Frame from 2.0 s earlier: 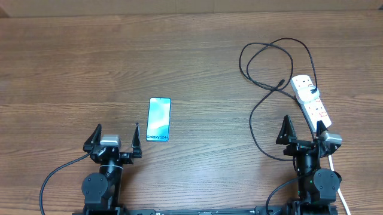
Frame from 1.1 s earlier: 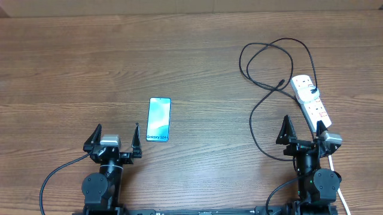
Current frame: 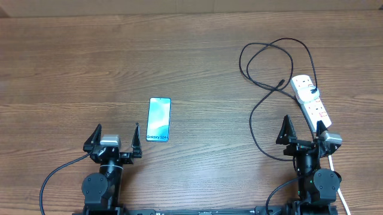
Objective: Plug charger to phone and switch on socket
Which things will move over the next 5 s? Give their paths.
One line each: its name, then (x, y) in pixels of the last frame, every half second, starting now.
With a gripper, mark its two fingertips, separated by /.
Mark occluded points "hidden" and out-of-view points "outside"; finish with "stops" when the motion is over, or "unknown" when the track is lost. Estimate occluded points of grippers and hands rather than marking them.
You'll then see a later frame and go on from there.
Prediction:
robot's left gripper: (99, 126)/(132, 127) (99, 126)/(132, 127) (99, 126)/(132, 127) (111, 125)/(143, 131) (106, 110)/(140, 113) (132, 93)/(165, 90) (144, 105)/(173, 104) (144, 109)/(171, 110) (144, 118)/(171, 119) stops

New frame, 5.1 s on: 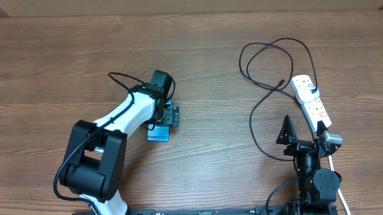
blue-screen Galaxy phone: (159, 119) (162, 120) (162, 120) (177, 115) (192, 109) (202, 105) (204, 103) (205, 103) (205, 103) (206, 96) (208, 85)
robot's left gripper: (146, 120)/(169, 119) (149, 119)/(166, 119) (150, 119)/(166, 119) (166, 120)/(181, 119) (187, 116)/(200, 114) (198, 107)/(205, 103) (200, 108)/(206, 98) (201, 111)/(206, 96) (201, 112)/(206, 95) (203, 103)/(207, 88) (205, 90)/(209, 81)

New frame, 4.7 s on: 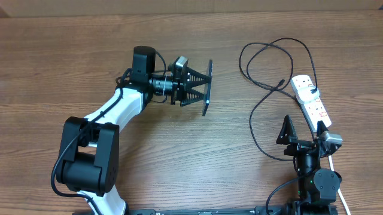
blue-screen Galaxy phone: (208, 88) (209, 83) (207, 80) (202, 87) stops
robot's left gripper: (205, 95)/(208, 83) (205, 88)/(209, 82) (202, 85)/(208, 81) (197, 93)/(204, 85) (198, 94)/(205, 84) stops
robot's right gripper: (288, 117)/(319, 122) (288, 117)/(319, 122) (288, 117)/(319, 122) (288, 117)/(319, 122) (288, 117)/(319, 122) (259, 130)/(276, 124) (242, 146)/(259, 135) (216, 141)/(238, 129) (195, 128)/(216, 113) (197, 107)/(217, 97) (198, 103)/(212, 97)

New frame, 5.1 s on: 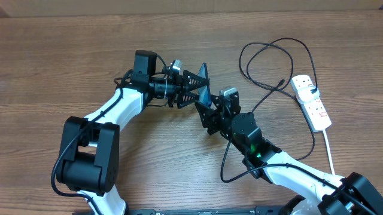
blue-screen Galaxy phone: (204, 90) (204, 90) (204, 88) (204, 88) (217, 88) (241, 94) (215, 107) (196, 115) (190, 113) (175, 119) (169, 127)
robot's left gripper: (199, 96)/(205, 85) (199, 96)/(205, 85) (199, 96)/(205, 85) (199, 96)/(205, 83) (198, 80)/(206, 66) (157, 75)/(168, 64) (114, 159)/(140, 145) (110, 160)/(125, 145) (157, 131)/(155, 118) (173, 133)/(171, 119) (164, 120)/(163, 116)
robot's right gripper: (199, 102)/(212, 97) (201, 98)/(212, 94) (207, 95)/(210, 94) (210, 94)/(210, 94) (212, 91)/(212, 91) (248, 101)/(248, 101) (225, 110)/(225, 110) (210, 116)/(210, 116) (210, 114)/(210, 114) (188, 123)/(188, 123) (184, 128)/(184, 128)

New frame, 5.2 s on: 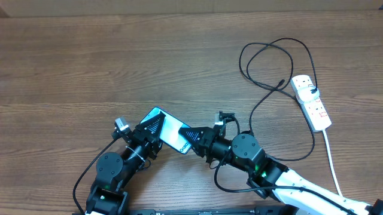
blue-screen Galaxy phone: (167, 130) (167, 133) (168, 139) (173, 137) (187, 122) (195, 122) stops
black charger cable: (278, 91) (278, 91) (278, 91) (278, 91) (278, 91) (278, 91) (278, 91) (278, 93) (277, 95) (276, 97) (276, 99)
robot's left gripper: (164, 120)/(163, 116) (164, 120)/(164, 119) (162, 132)/(162, 131) (164, 132)/(164, 132) (187, 110)/(187, 110) (193, 113)/(193, 112) (193, 113)/(193, 113) (196, 117)/(196, 117) stops
robot's right gripper: (181, 132)/(181, 132) (182, 129)/(184, 131) (187, 132)/(204, 142) (226, 106)/(249, 116) (268, 90)/(282, 102) (263, 87)/(274, 97) (268, 93)/(274, 97) (258, 101)/(258, 101) (242, 104)/(258, 112) (253, 102)/(261, 106) (248, 114)/(248, 114)

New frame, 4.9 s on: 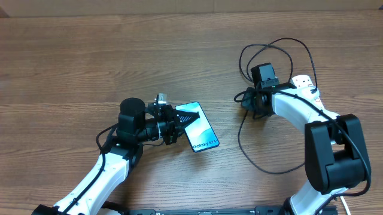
blue-screen Galaxy phone: (197, 127) (187, 117) (187, 103) (188, 98) stops
black charger cable: (276, 97) (275, 105) (270, 110) (267, 108) stops
robot's left gripper: (196, 117)/(196, 117) (188, 105)/(188, 105) (192, 93)/(192, 93) (189, 86)/(189, 86) stops
robot's right gripper: (251, 107)/(251, 107) (240, 131)/(240, 131) (219, 150)/(219, 150) (212, 140)/(212, 140) (205, 144)/(205, 144) (204, 143)/(204, 143) stops

